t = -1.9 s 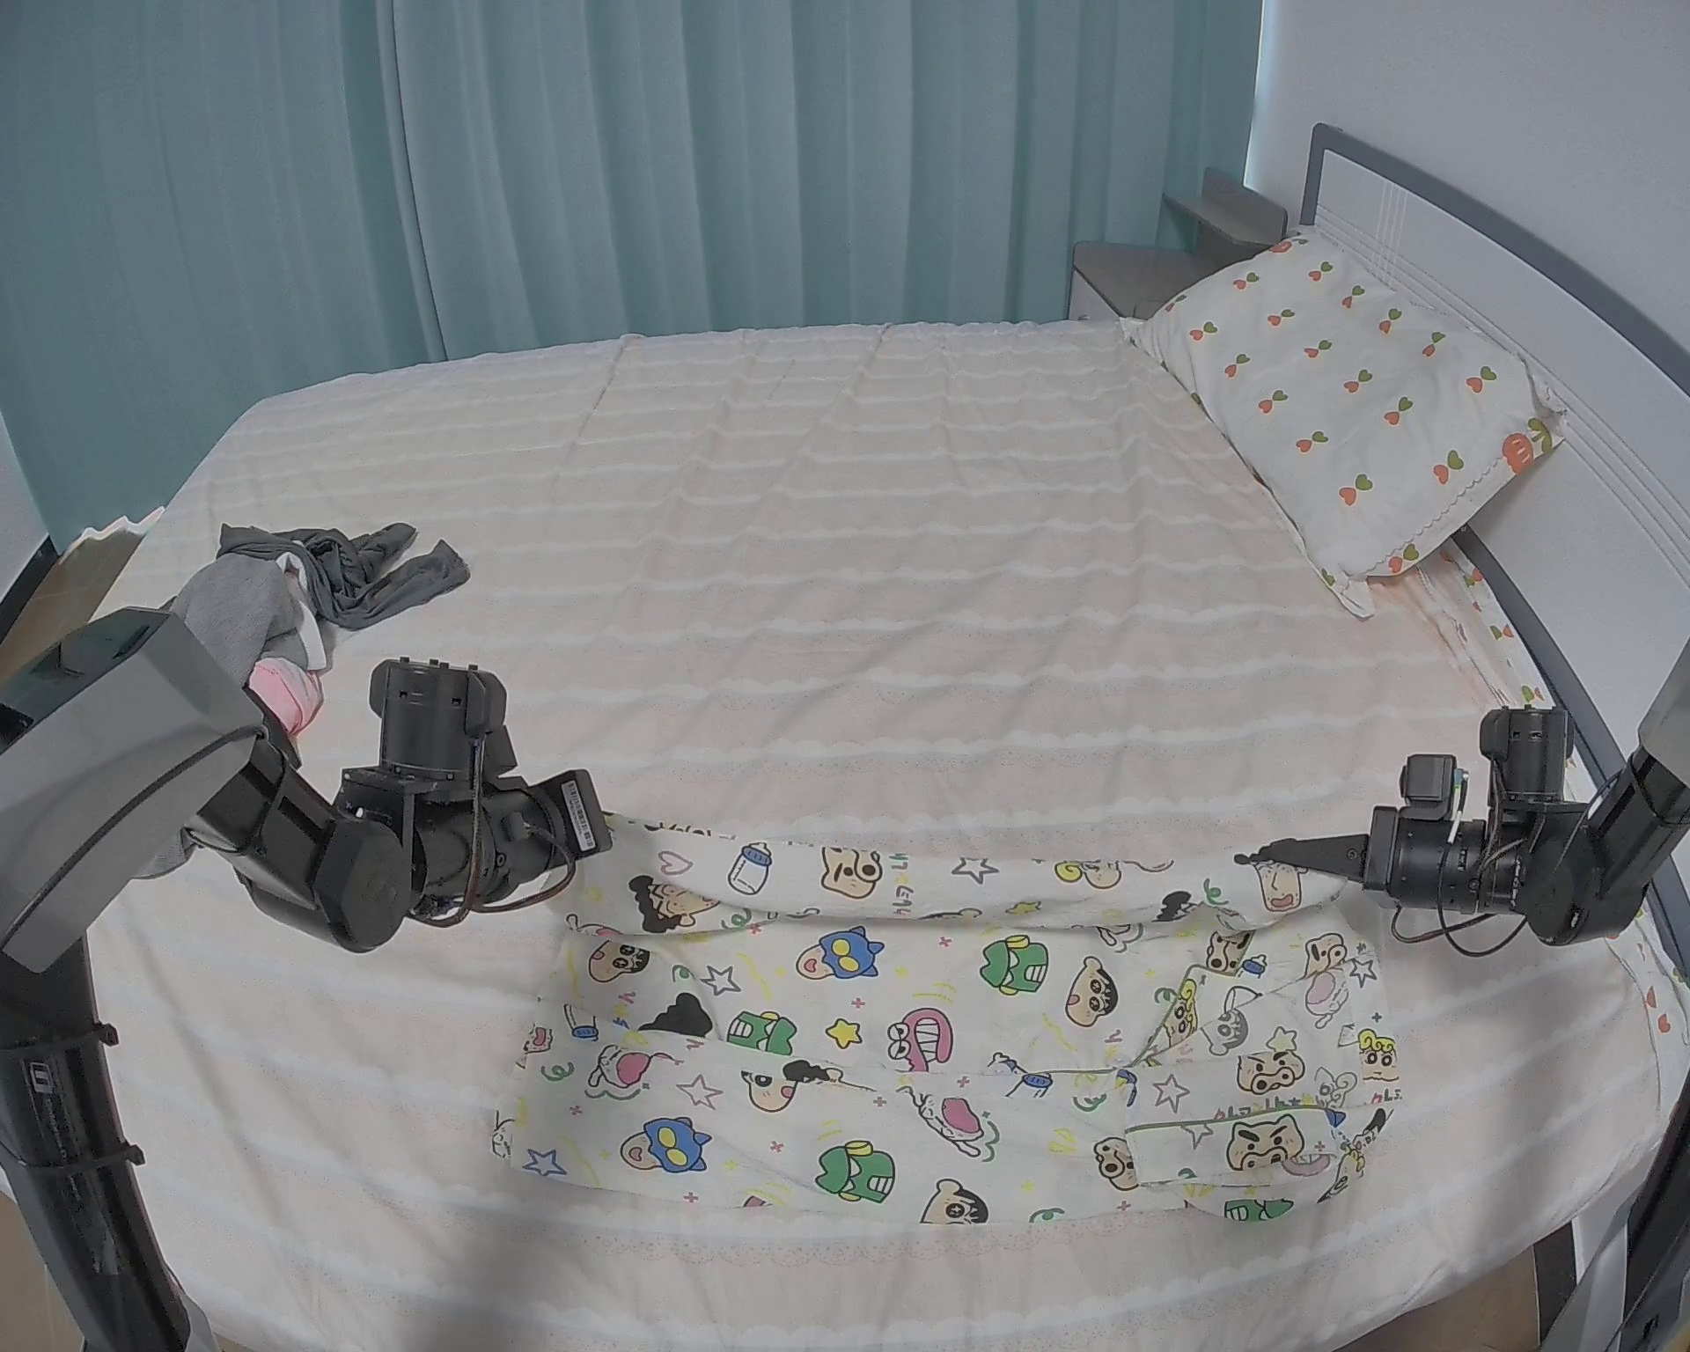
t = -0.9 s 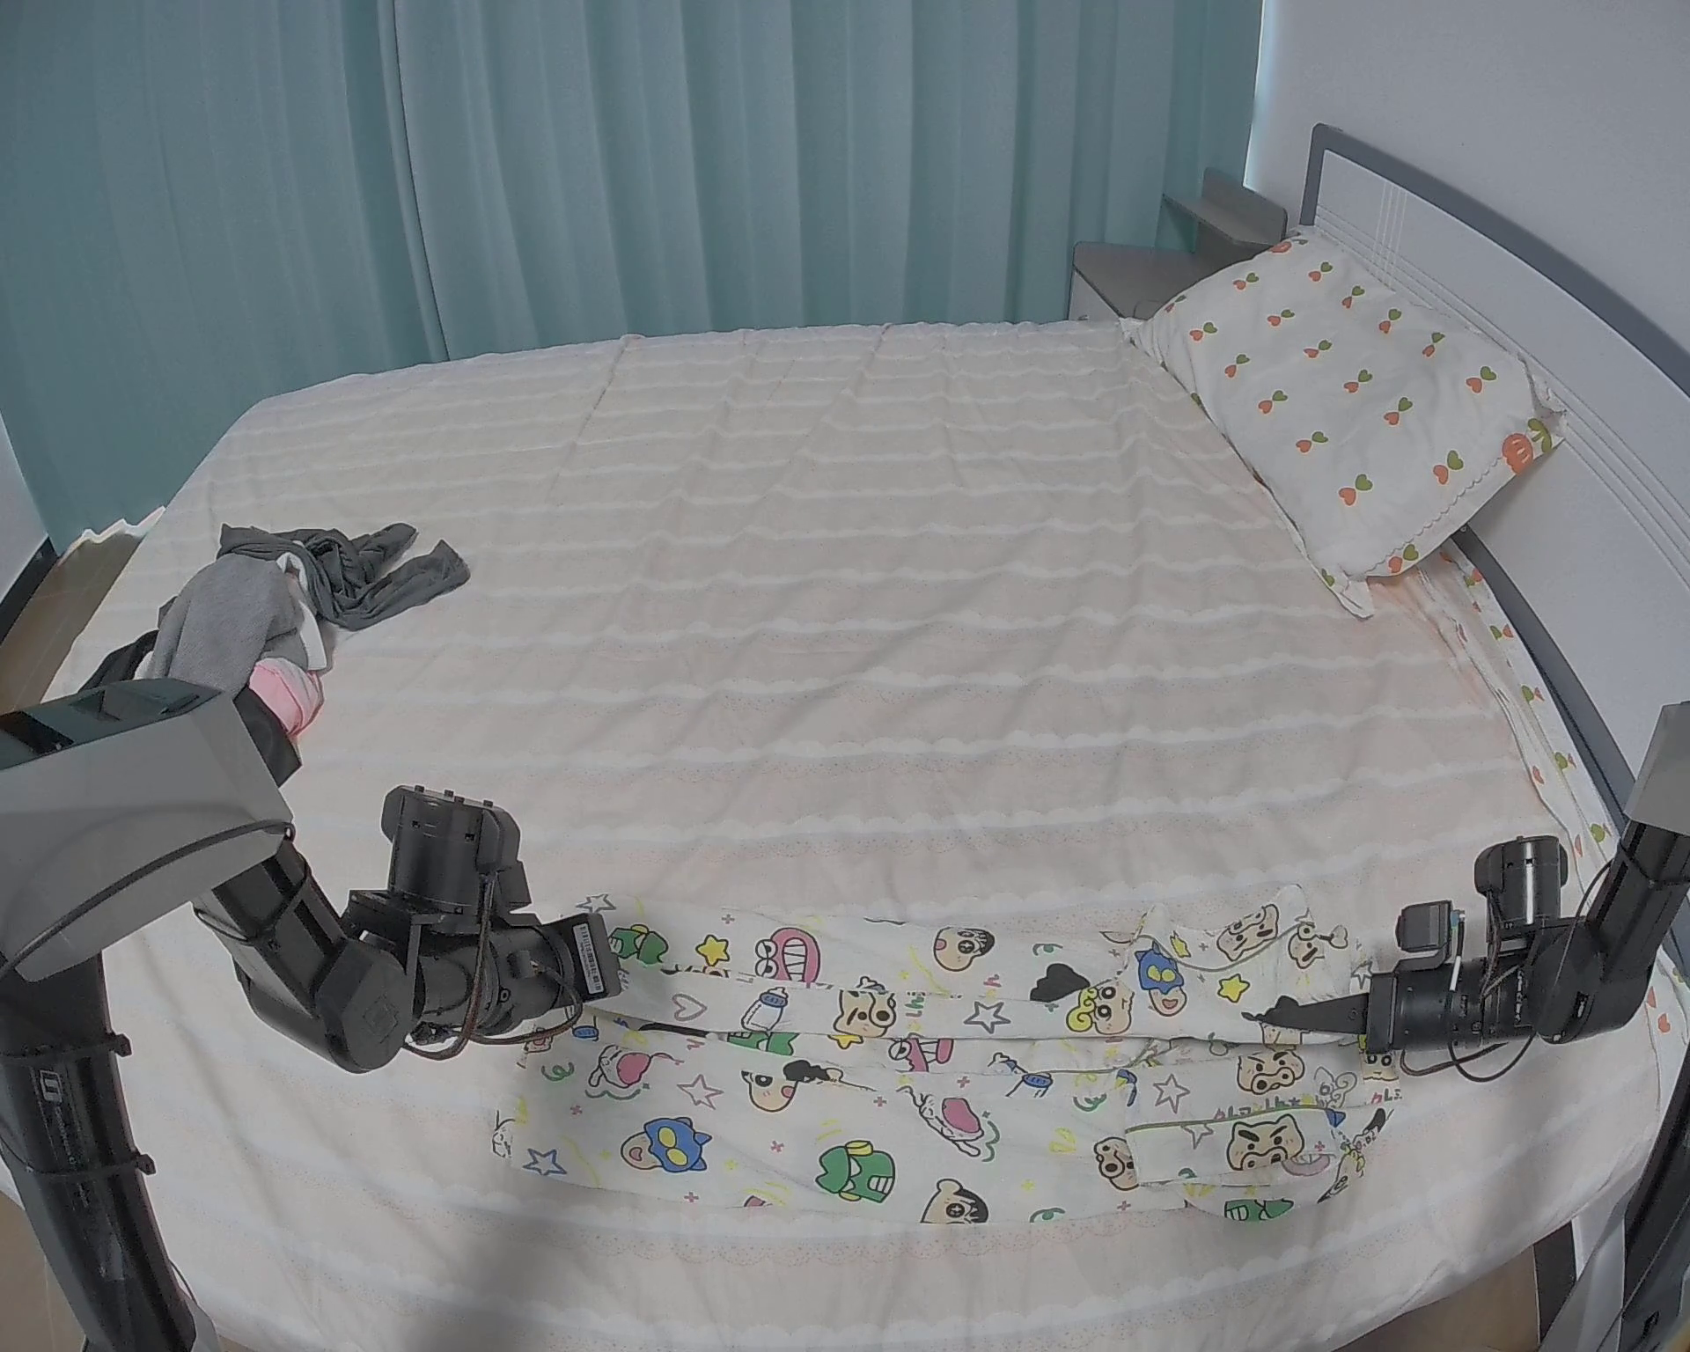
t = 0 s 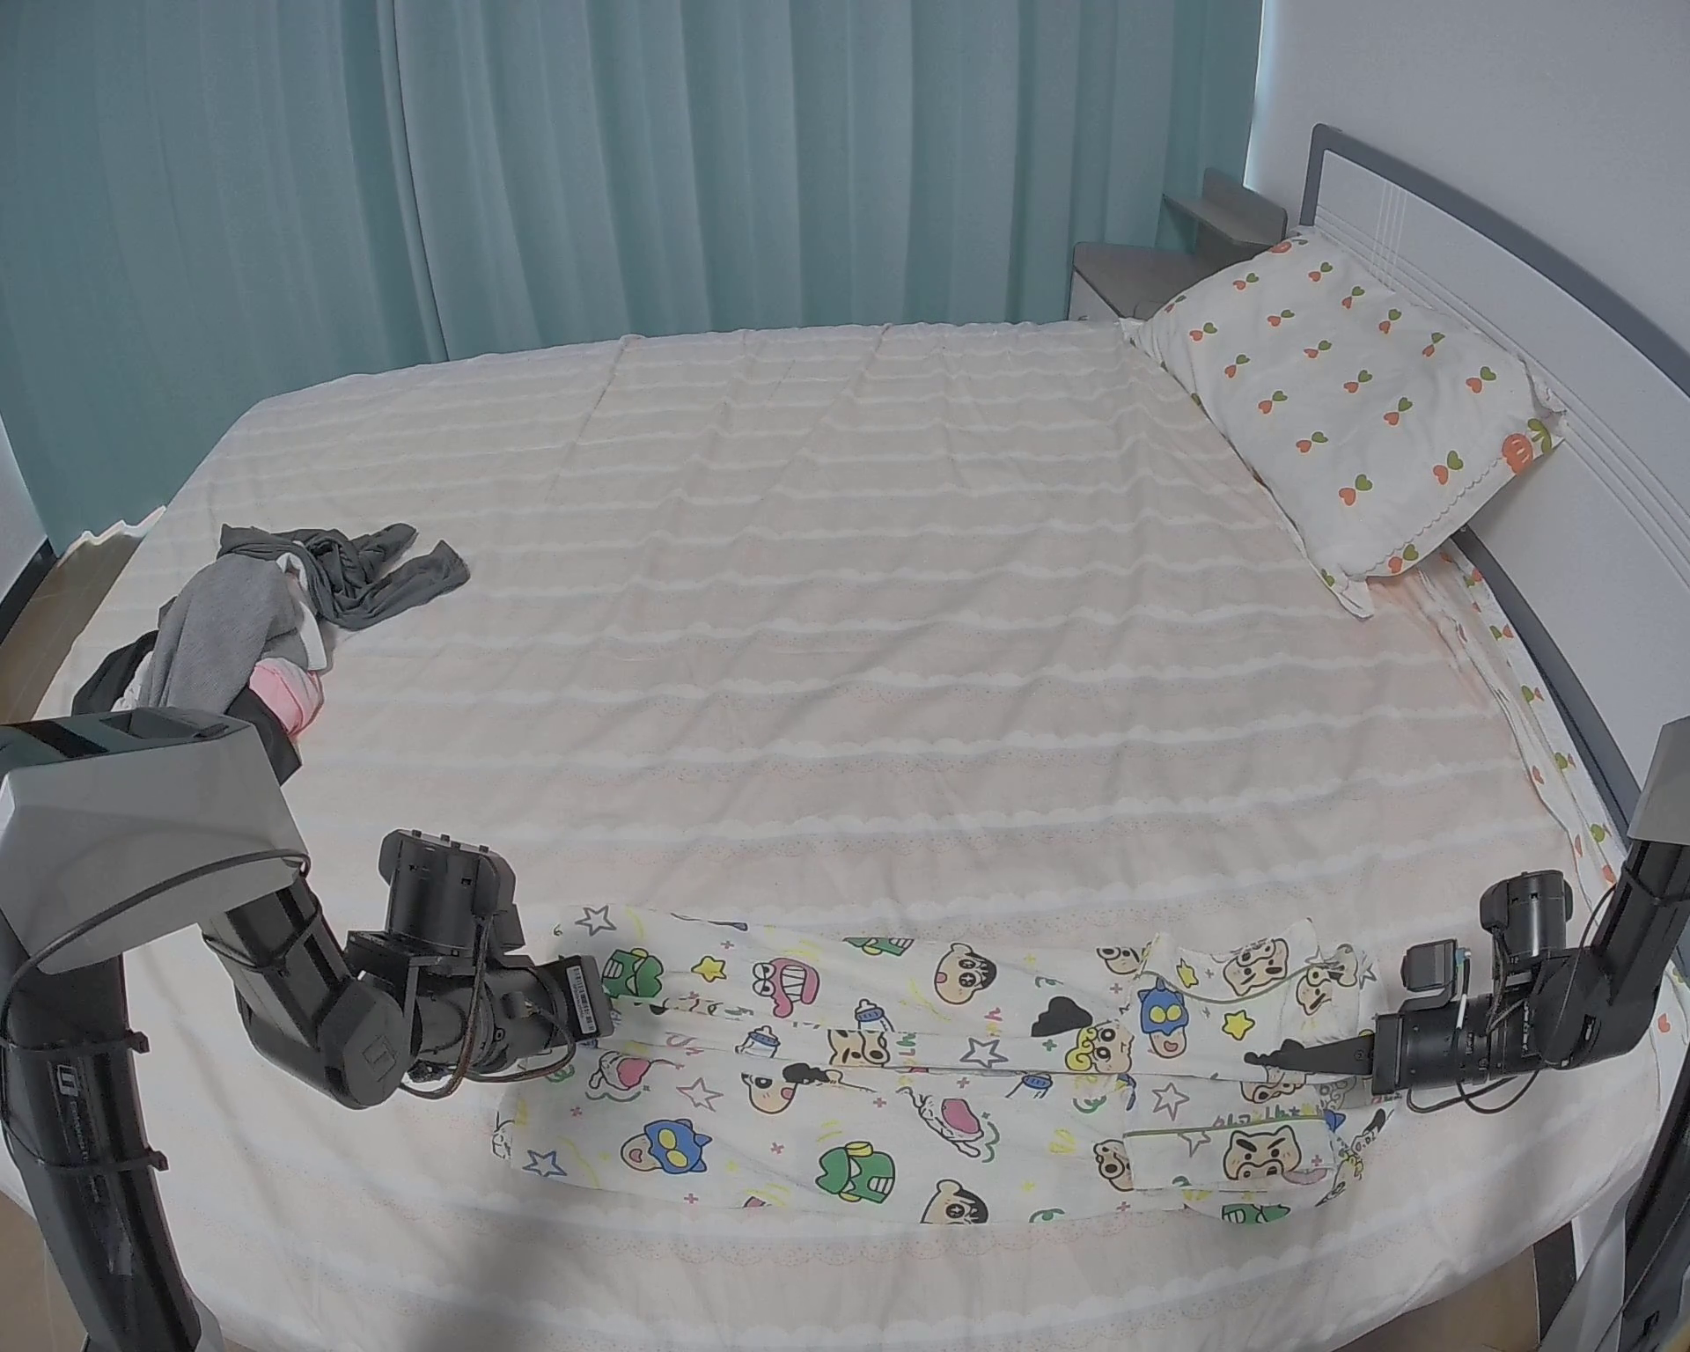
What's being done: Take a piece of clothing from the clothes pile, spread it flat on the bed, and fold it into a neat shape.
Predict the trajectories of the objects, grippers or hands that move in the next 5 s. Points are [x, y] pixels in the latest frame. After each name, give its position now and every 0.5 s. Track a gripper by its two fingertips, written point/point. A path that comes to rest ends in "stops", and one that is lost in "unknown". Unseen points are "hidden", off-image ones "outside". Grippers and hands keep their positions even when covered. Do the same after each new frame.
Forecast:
robot's left gripper: [601, 1005]/[606, 1004] [526, 1008]/[628, 978] [475, 947]/[557, 879] [451, 1056]/[501, 961] [450, 1097]/[495, 1005] [451, 1101]/[496, 1008] stops
robot's right gripper: [1283, 1061]/[1284, 1061] [1287, 1042]/[1325, 1038] [1365, 976]/[1397, 983] [1327, 937]/[1364, 944] [1270, 937]/[1322, 947] [1253, 985]/[1311, 988] [1280, 1004]/[1283, 1004] [1296, 1011]/[1298, 1011] [1292, 980]/[1345, 983] [1266, 868]/[1326, 895] [1194, 947]/[1255, 975]

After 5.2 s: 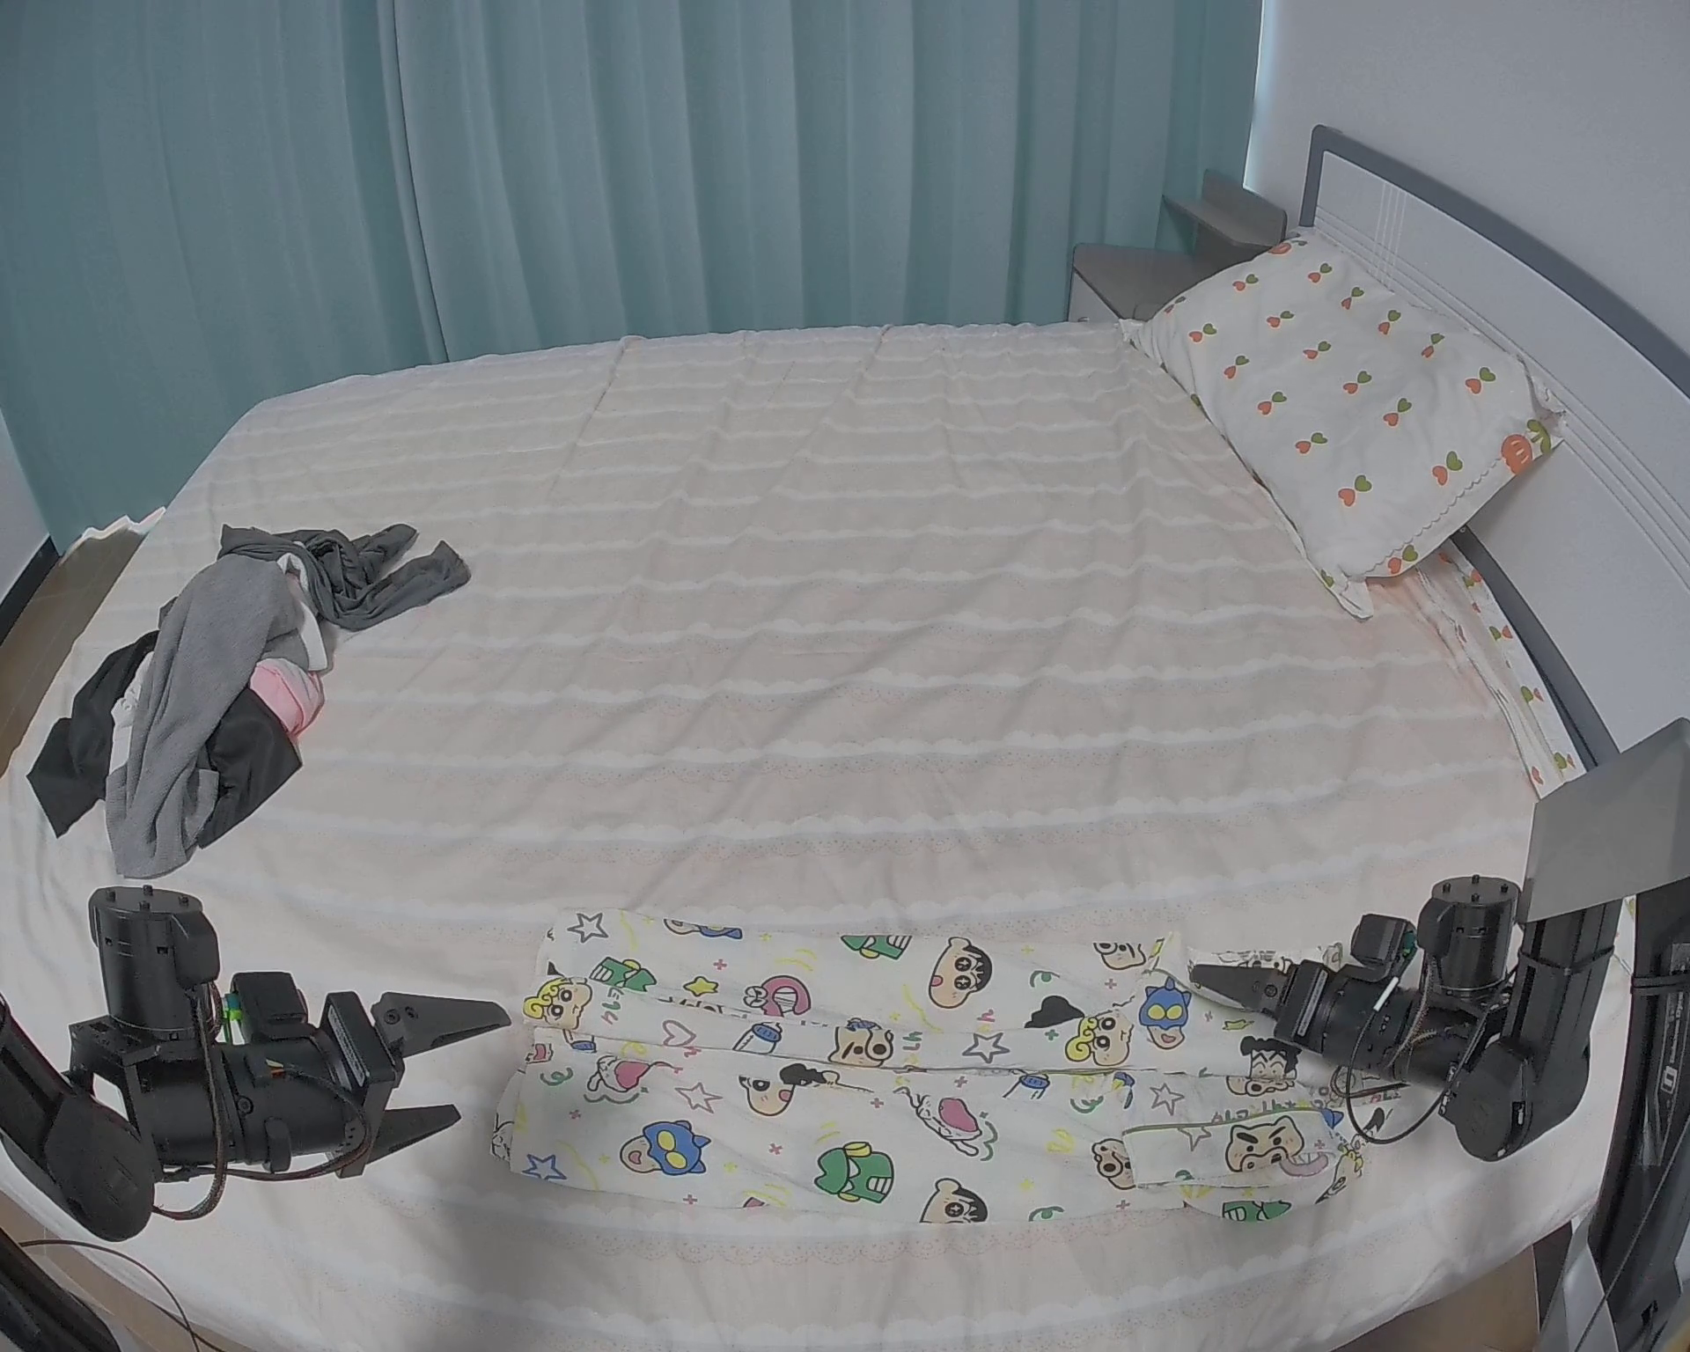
robot's left gripper: [456, 1110]/[502, 1019] [430, 1054]/[487, 961] [452, 1039]/[549, 956] [535, 1050]/[644, 965] [552, 1047]/[656, 968] [548, 1038]/[633, 971] [573, 1005]/[576, 1002] [593, 924]/[596, 921] [618, 867]/[621, 865] [614, 823]/[617, 821] [595, 891]/[598, 889]
robot's right gripper: [1198, 976]/[1258, 1007] [1255, 915]/[1310, 949] [1389, 859]/[1411, 911] [1452, 827]/[1459, 881] [1438, 866]/[1457, 903] stops

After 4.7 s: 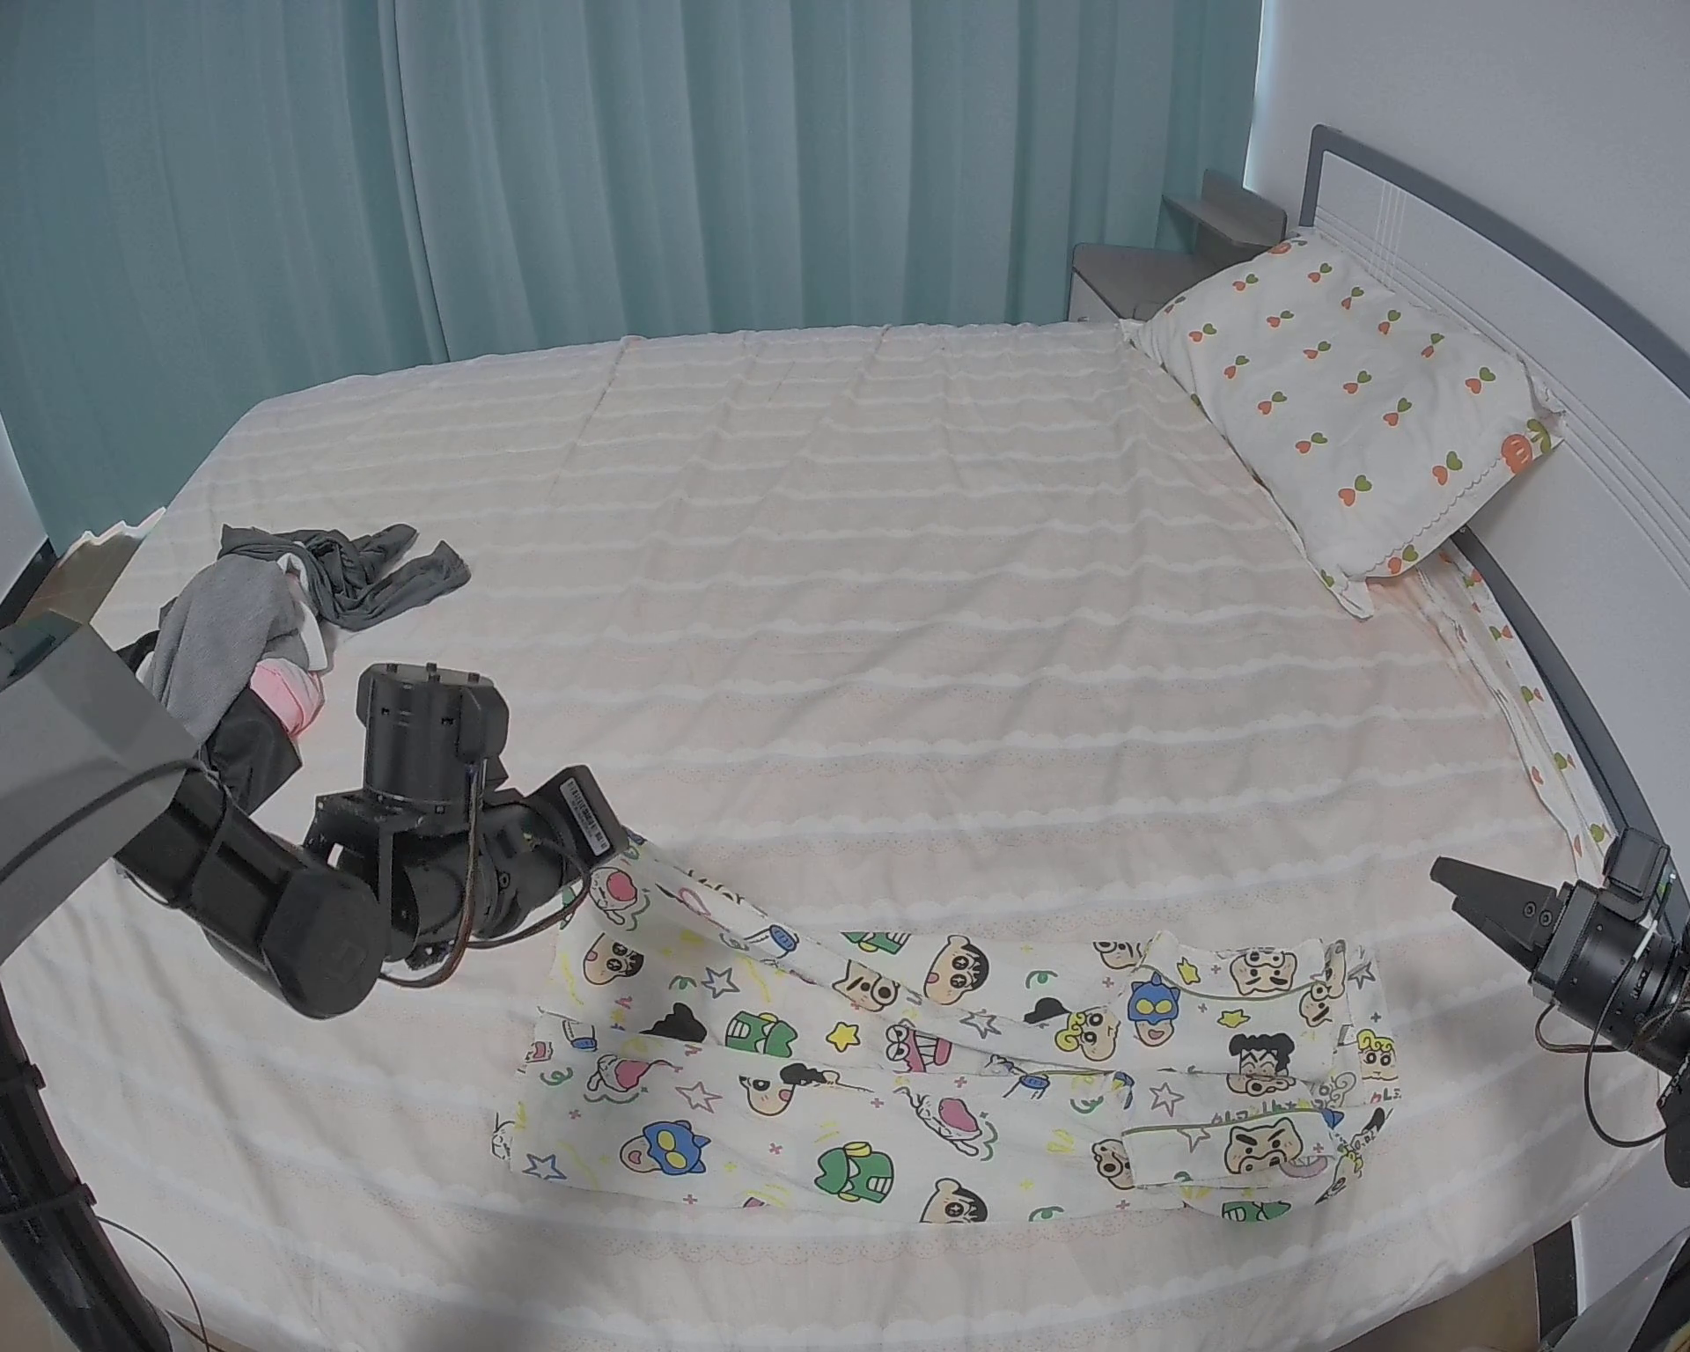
robot's left gripper: [607, 840]/[611, 838] [586, 928]/[589, 926] [571, 1011]/[574, 1010] [543, 1057]/[583, 1037] [484, 1028]/[573, 971] [555, 932]/[645, 865] [667, 944]/[753, 863] [627, 962]/[705, 882] [564, 951]/[636, 866] [487, 930]/[570, 866] [489, 1019]/[587, 996]

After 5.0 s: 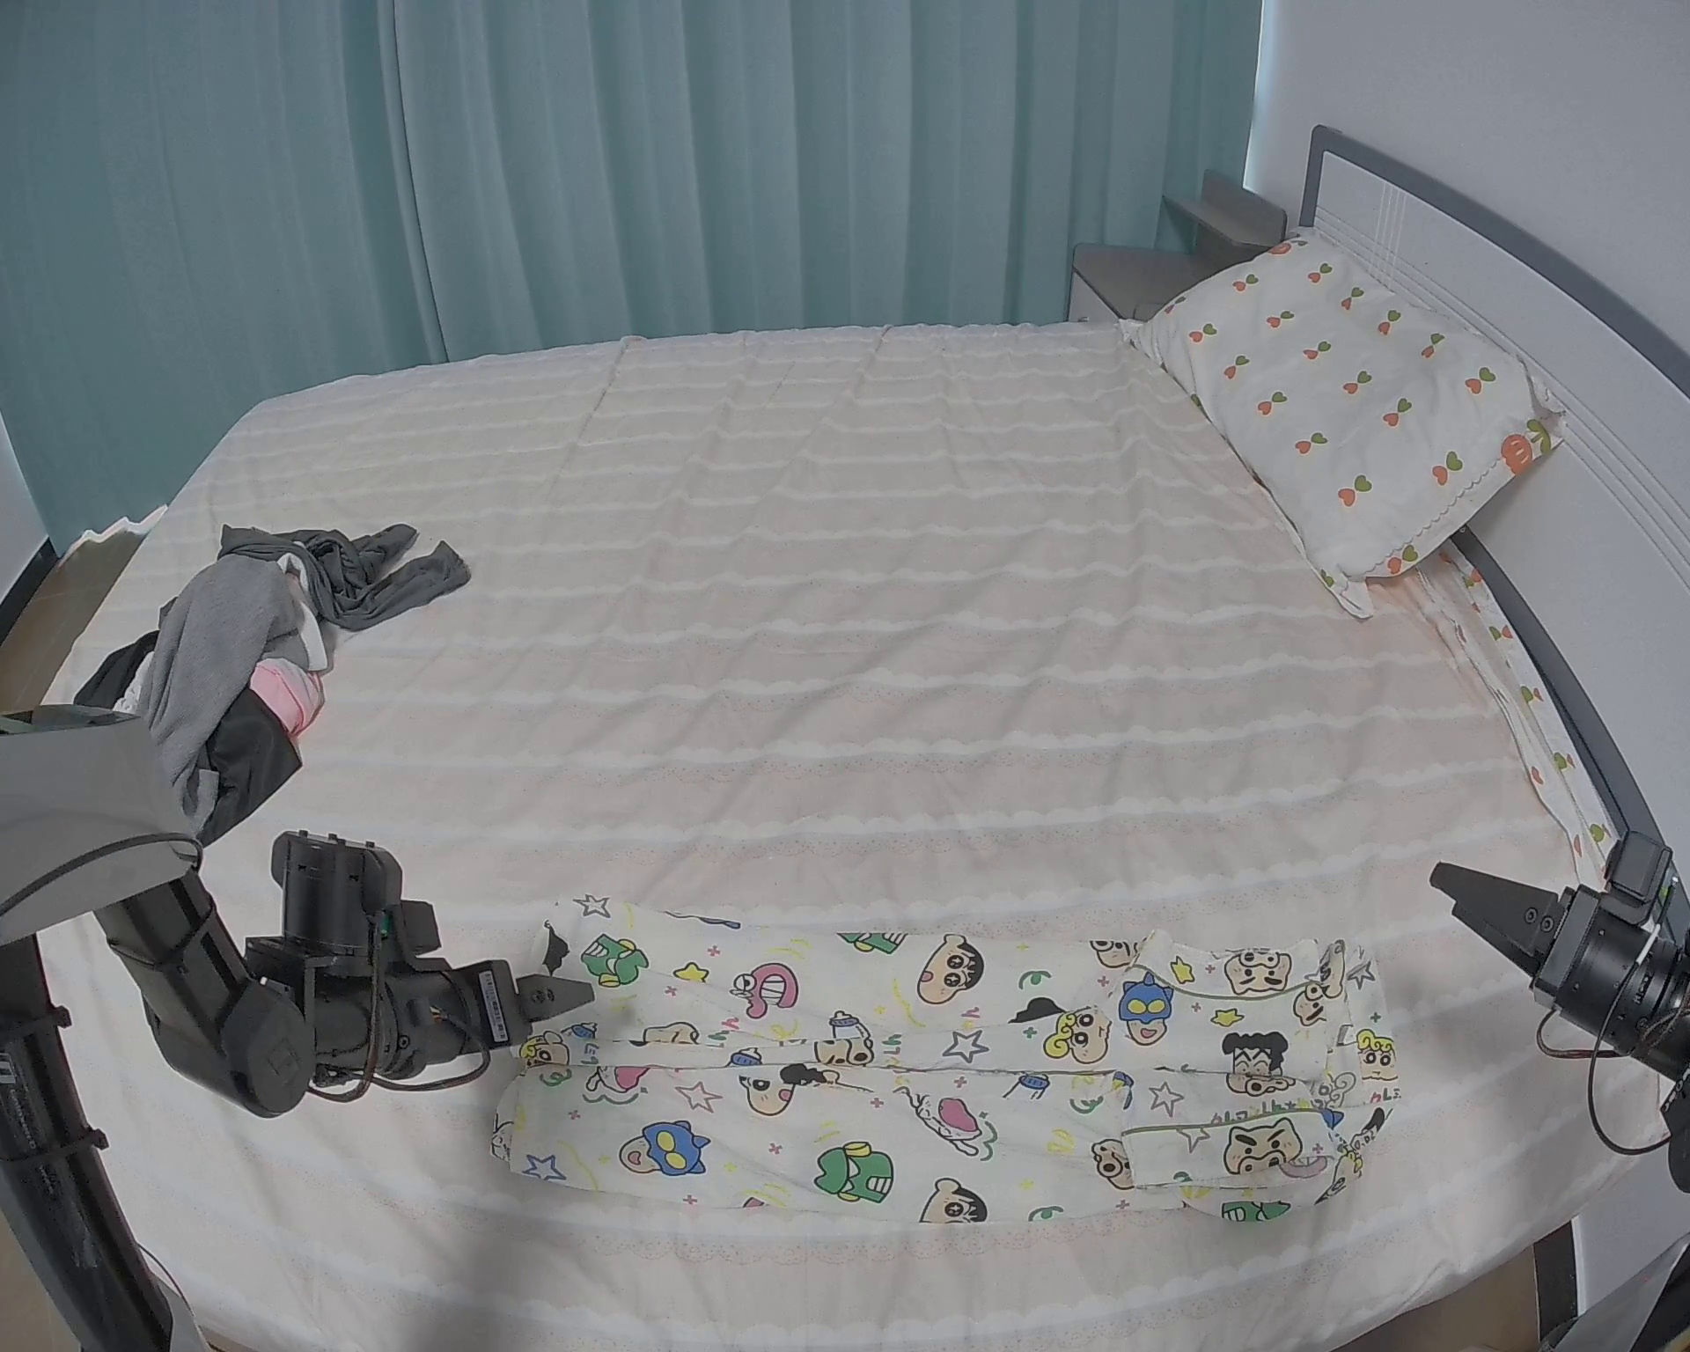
white cartoon-print garment: [945, 1067] [945, 1067] [945, 1067] [935, 1069] [829, 1067] [723, 1065] [621, 1060] [591, 1056] [651, 1061] [694, 1066] [729, 1069]
robot's left gripper: [489, 1019]/[587, 996] [525, 1053]/[625, 1036] [558, 1072]/[620, 1062] [557, 1063]/[562, 1062] [469, 1032]/[474, 1030] [319, 989]/[322, 986] [165, 937]/[166, 933] [246, 897]/[248, 893] [531, 913]/[537, 911] [757, 979]/[765, 977] [822, 1019]/[830, 1017]

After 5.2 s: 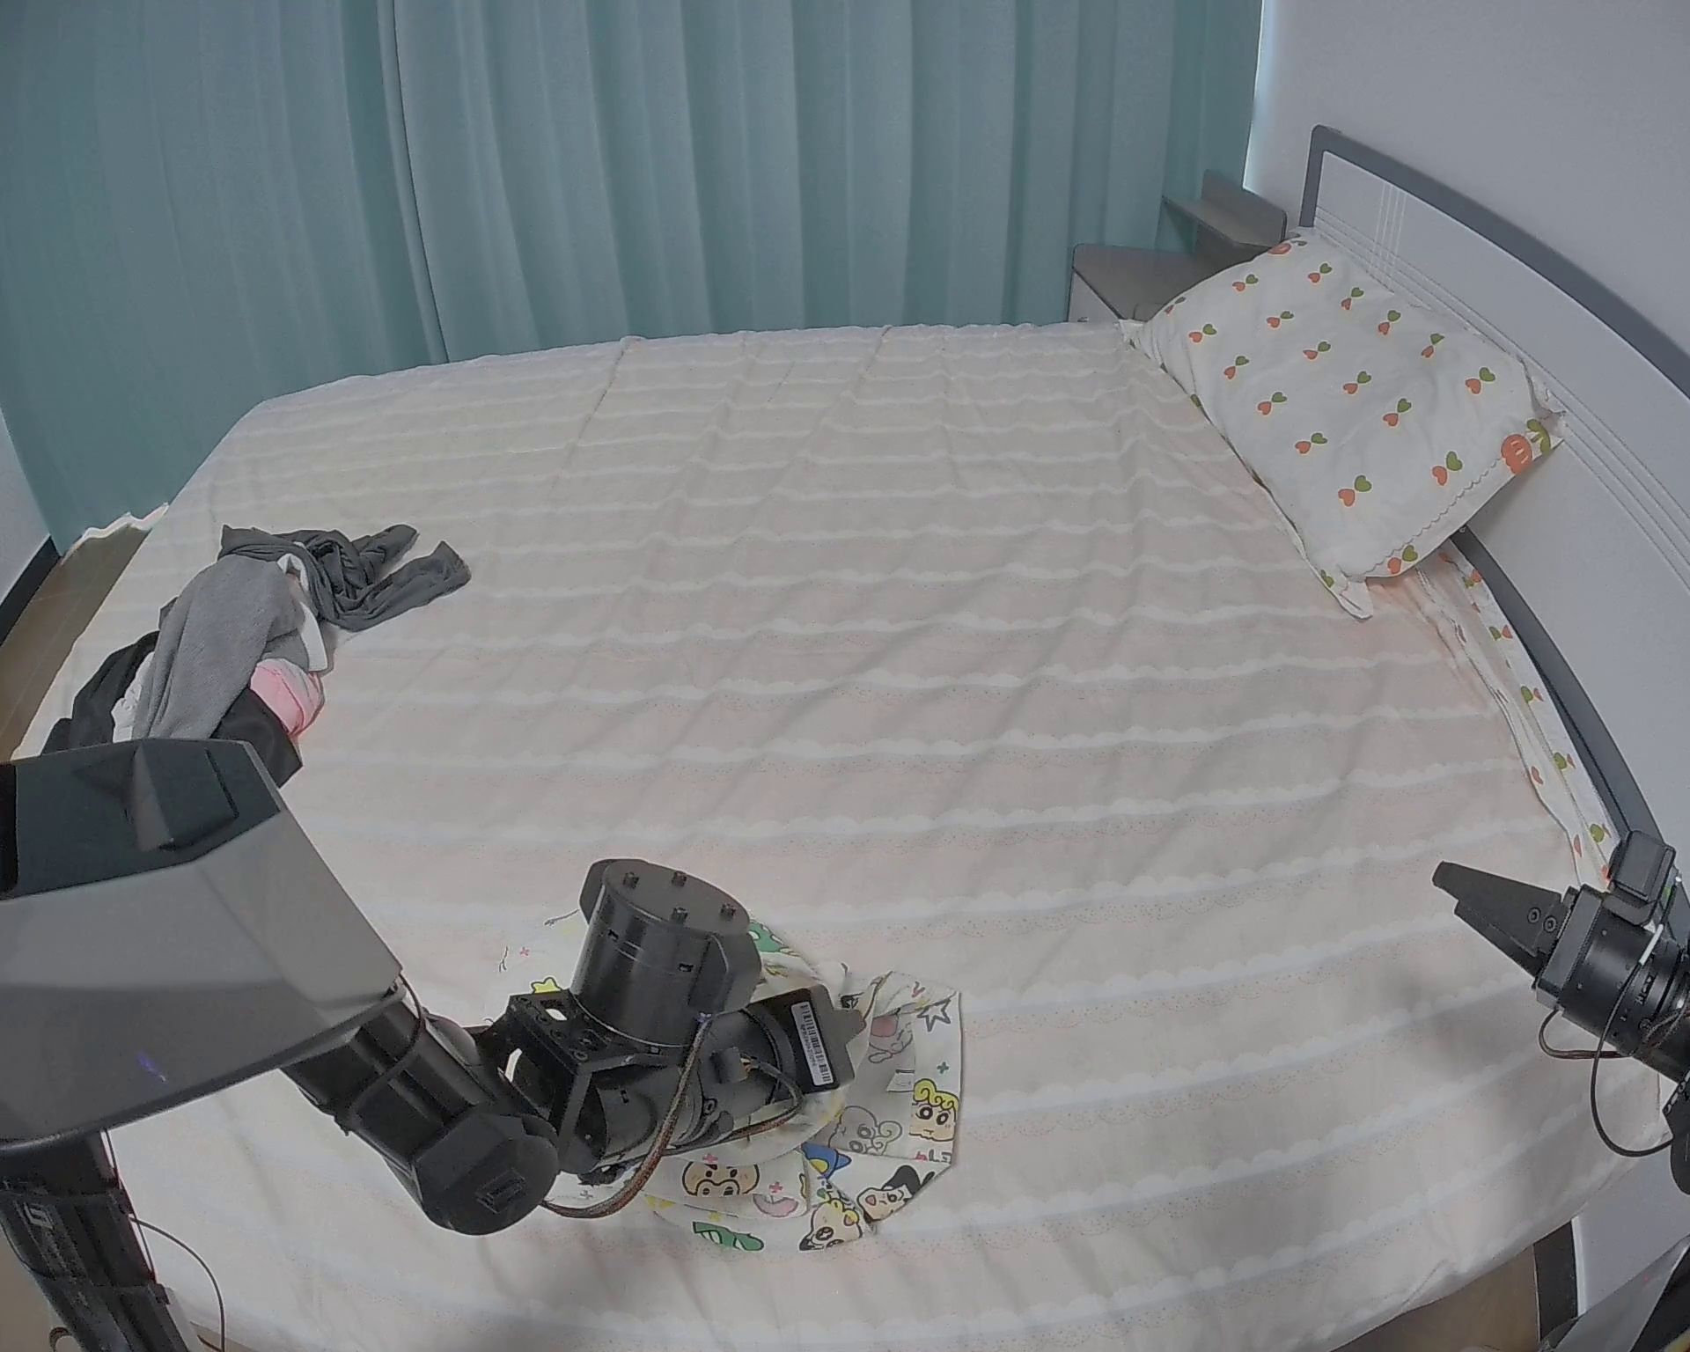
white cartoon-print garment: [729, 1069] [731, 1064] [729, 1054] [756, 1039] [784, 1025] [869, 1019] [912, 1033] [929, 1038] stops
robot's left gripper: [794, 1035]/[865, 1017] [716, 1041]/[856, 1009] [575, 1110]/[704, 1068] [569, 1110]/[688, 1070] [543, 1102]/[651, 1055] stops
robot's right gripper: [1441, 874]/[1460, 909] [1436, 885]/[1458, 917] [1412, 919]/[1436, 950] [1339, 997]/[1366, 1015] [1161, 998]/[1213, 1004] [1053, 1057]/[1123, 1052] [1056, 1091]/[1128, 1086] [1077, 1113]/[1150, 1107] [1051, 1107]/[1126, 1102] [1071, 1099]/[1144, 1098] [1037, 1097]/[1110, 1090]

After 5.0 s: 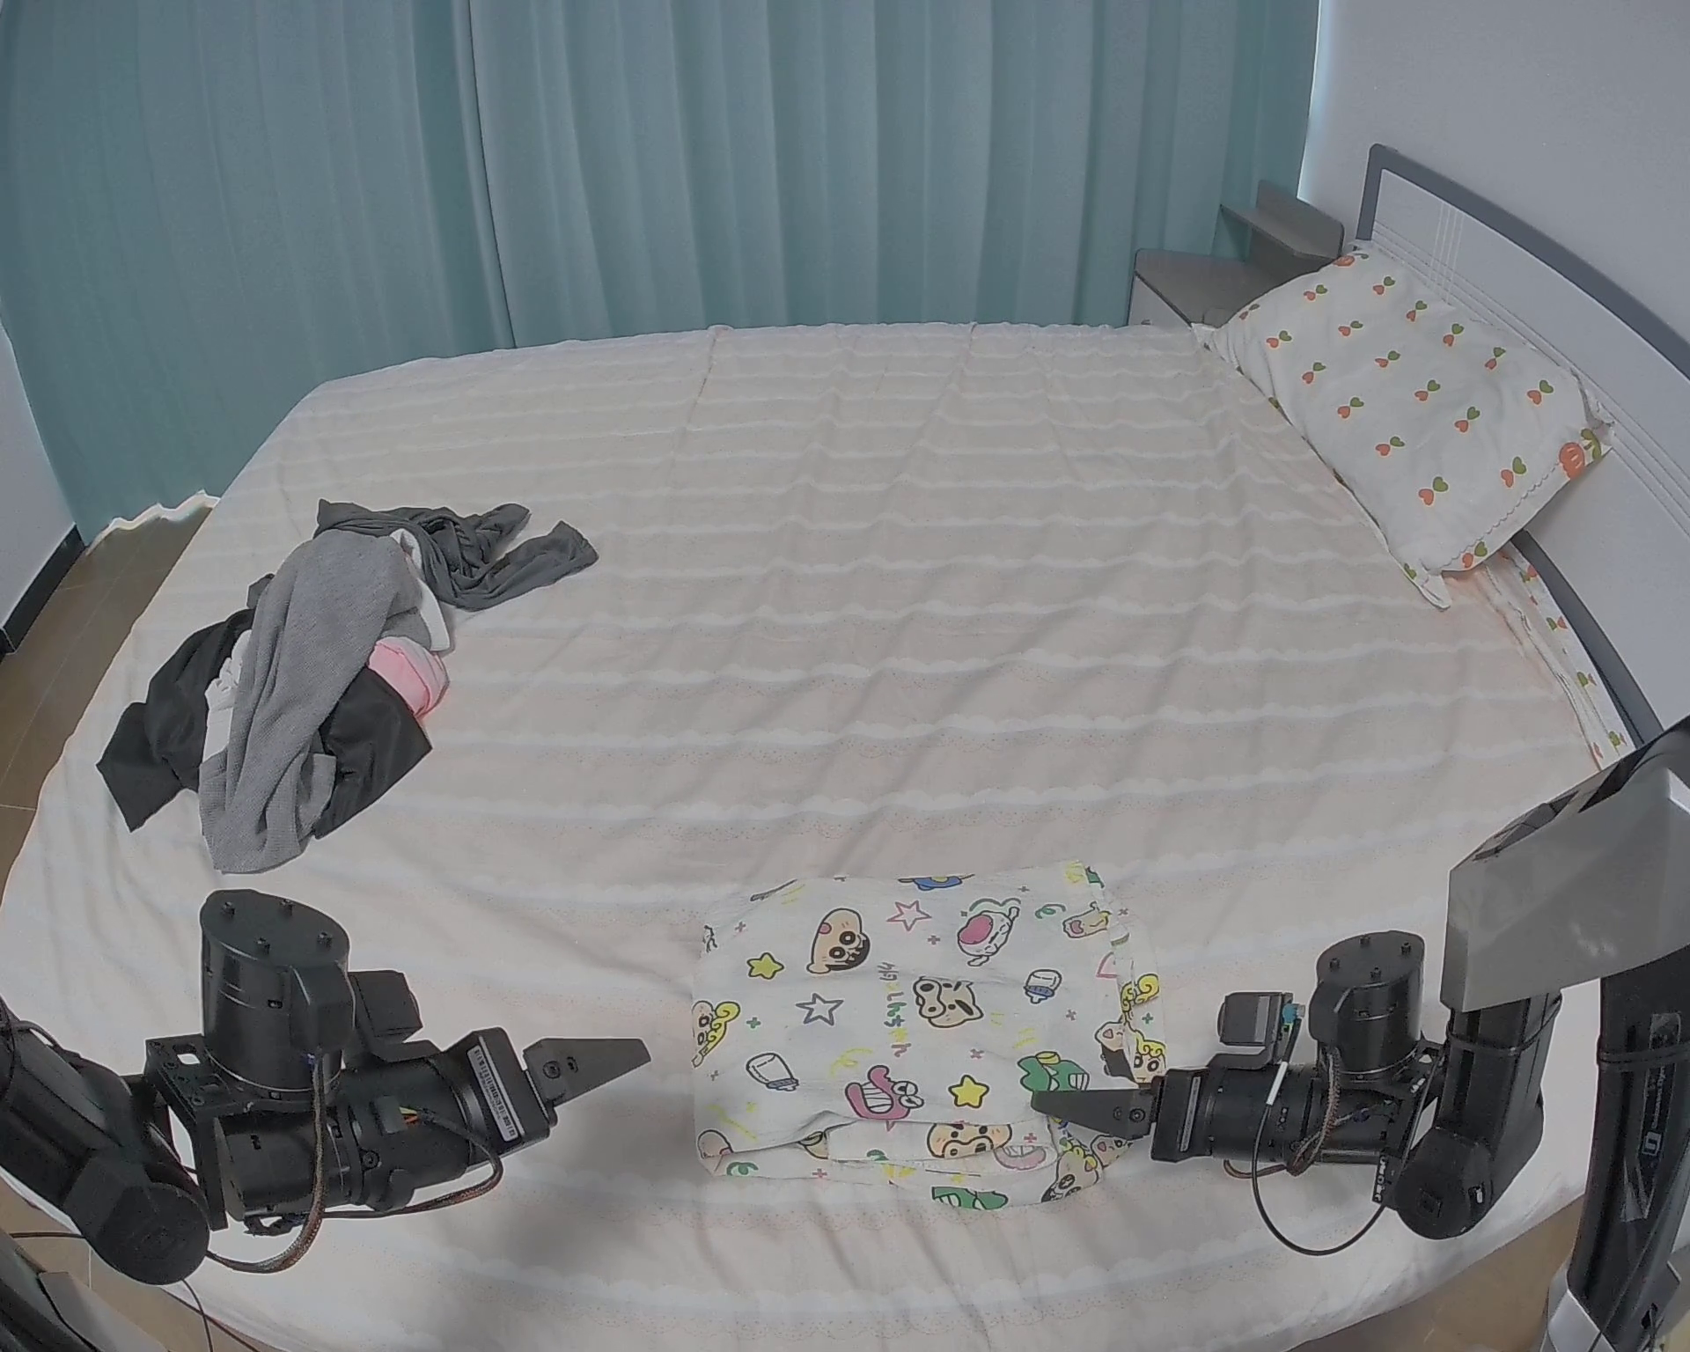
robot's right gripper: [1037, 1097]/[1110, 1090] [1094, 1118]/[1097, 1117] [1141, 1131]/[1145, 1131] [1158, 1149]/[1162, 1148] [1088, 1033]/[1161, 1028] [1059, 876]/[1135, 889] [1039, 920]/[1116, 930] [1019, 945]/[1097, 952] [1085, 944]/[1088, 945] [1113, 935]/[1117, 935] [1085, 899]/[1151, 912]

